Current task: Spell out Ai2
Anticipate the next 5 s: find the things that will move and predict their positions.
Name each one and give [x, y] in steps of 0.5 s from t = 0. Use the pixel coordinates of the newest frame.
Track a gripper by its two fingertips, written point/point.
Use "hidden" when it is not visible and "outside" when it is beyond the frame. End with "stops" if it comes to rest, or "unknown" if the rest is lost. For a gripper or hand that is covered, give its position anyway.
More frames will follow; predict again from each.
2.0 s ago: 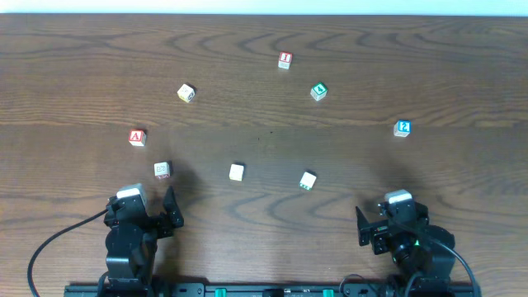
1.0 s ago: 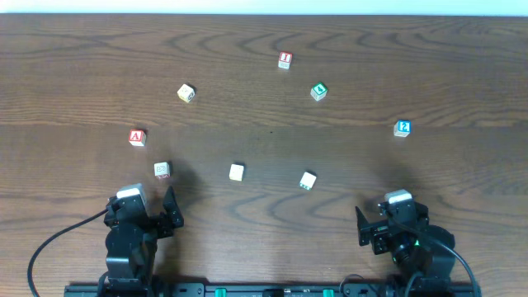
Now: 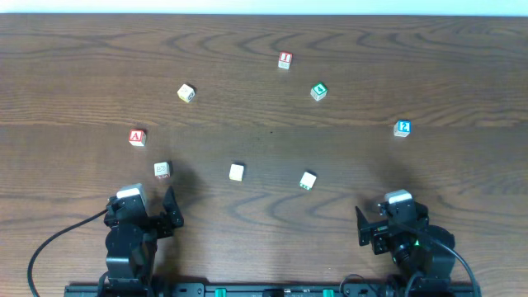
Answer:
robot's right gripper: [358, 209]/[399, 198] [358, 209]/[399, 198] [358, 209]/[399, 198] [359, 200]/[401, 193] [369, 179]/[390, 193] [384, 162]/[395, 169] [376, 139]/[391, 152] [355, 79]/[379, 95] [317, 19]/[345, 31] [267, 6]/[297, 13] [262, 37]/[293, 46]

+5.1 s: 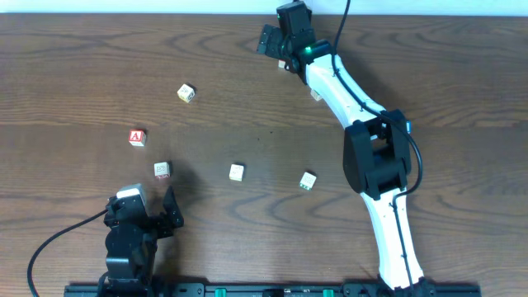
robot's right gripper: [265, 38]/[297, 47] [270, 43]/[300, 52] [273, 52]/[298, 60] [276, 55]/[297, 62] [279, 57]/[294, 62] [282, 60]/[293, 64] [284, 61]/[293, 63] [287, 53]/[296, 54] [262, 57]/[272, 58] [266, 65]/[276, 65] [272, 70]/[283, 70]

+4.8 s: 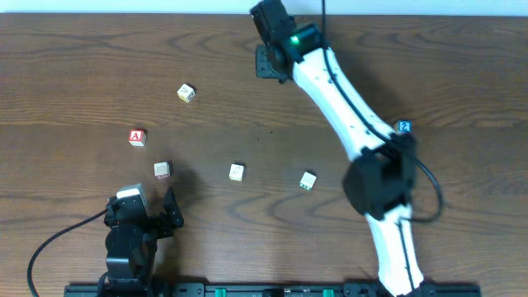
robot's right gripper: [271, 66]/[281, 66] [268, 110]/[279, 110] [263, 130]/[272, 132] [266, 129]/[275, 131] [268, 129]/[278, 130] [265, 131]/[274, 132] [266, 129]/[275, 130] [266, 130]/[276, 131] [265, 130]/[278, 131] [262, 130]/[281, 132] [261, 114]/[298, 118]

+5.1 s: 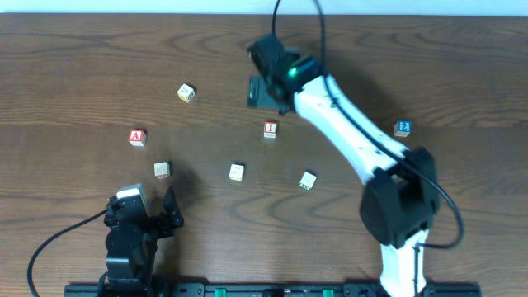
robot's right gripper: [259, 97]/[299, 101] [330, 47]/[389, 46] [379, 68]/[442, 65] [367, 74]/[426, 71] [383, 74]/[430, 77] [416, 91]/[459, 98] [394, 124]/[431, 129] [394, 124]/[424, 125] [390, 130]/[419, 131] [394, 131]/[409, 131] [393, 130]/[403, 131]

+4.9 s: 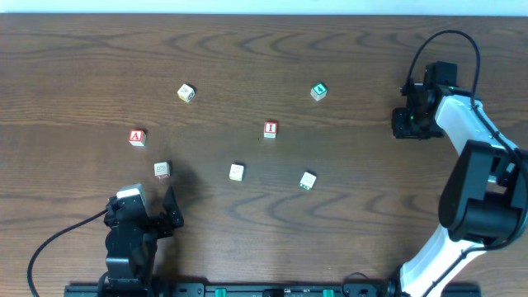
robot's right gripper: [396, 131]/[406, 131] [349, 104]/[359, 104] [288, 116]/[298, 116] [286, 130]/[295, 131] [287, 133]/[296, 134] [284, 132]/[294, 132] [284, 132]/[294, 132] [282, 133]/[296, 133] [282, 130]/[296, 130] [291, 100]/[308, 101] [302, 65]/[302, 65]

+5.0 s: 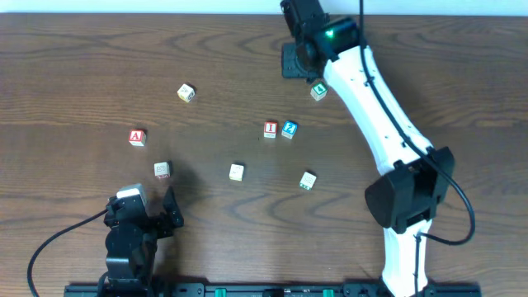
robot's left gripper: [135, 188]/[175, 184] [135, 187]/[175, 183] [154, 187]/[191, 186] [144, 160]/[185, 161] [151, 137]/[191, 136] [117, 135]/[157, 135] [120, 126]/[158, 125] [133, 126]/[151, 126] [137, 126]/[147, 125] [159, 92]/[168, 93] [239, 89]/[248, 91]
robot's right gripper: [302, 65]/[302, 65] [318, 53]/[318, 53] [297, 62]/[348, 39] [296, 59]/[347, 36] [296, 59]/[347, 35] [297, 59]/[348, 35] [297, 59]/[348, 34] [294, 58]/[345, 33] [294, 58]/[345, 33] [316, 47]/[368, 26] [372, 42]/[425, 34]

